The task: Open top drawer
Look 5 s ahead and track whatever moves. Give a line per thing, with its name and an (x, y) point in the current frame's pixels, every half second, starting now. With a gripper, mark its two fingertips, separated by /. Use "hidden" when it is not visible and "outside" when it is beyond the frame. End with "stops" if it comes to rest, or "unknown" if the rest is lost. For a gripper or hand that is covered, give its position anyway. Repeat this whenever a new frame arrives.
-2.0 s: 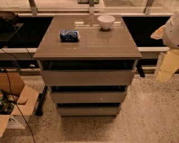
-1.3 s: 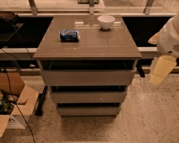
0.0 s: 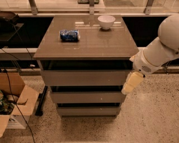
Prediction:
robot gripper with yellow fingers: (130, 59)/(124, 93) (127, 61)/(120, 93) (126, 63)/(119, 95) (123, 63)/(116, 93) (118, 60)/(112, 89) (115, 63)/(110, 89) (113, 65)/(107, 89) (111, 68)/(107, 85) (113, 84)/(112, 93) (114, 98)/(115, 101) (111, 93)/(112, 96)

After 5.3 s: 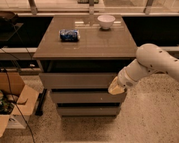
robot gripper with yellow fingers: (109, 89)/(109, 92) (110, 80)/(110, 92) (110, 72)/(110, 91) (111, 65)/(110, 90) (111, 64)/(110, 88) (110, 66)/(108, 89) (109, 66)/(107, 89) (109, 67)/(106, 88) (108, 72)/(107, 82) (107, 77)/(107, 83) (107, 73)/(107, 88)

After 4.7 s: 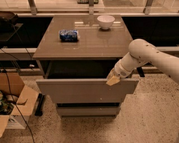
robot gripper with yellow fingers: (107, 78)/(107, 84) (107, 70)/(107, 91) (109, 72)/(109, 96) (109, 76)/(108, 98) (108, 81)/(108, 95) (107, 83)/(107, 90) (104, 83)/(104, 89) (103, 82)/(103, 88) (103, 82)/(103, 88) (104, 81)/(103, 90) (108, 78)/(103, 96)

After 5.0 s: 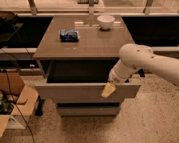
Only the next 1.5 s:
robot gripper with yellow fingers: (108, 78)/(103, 96) (111, 76)/(105, 101) (113, 79)/(106, 104) (111, 85)/(108, 100)

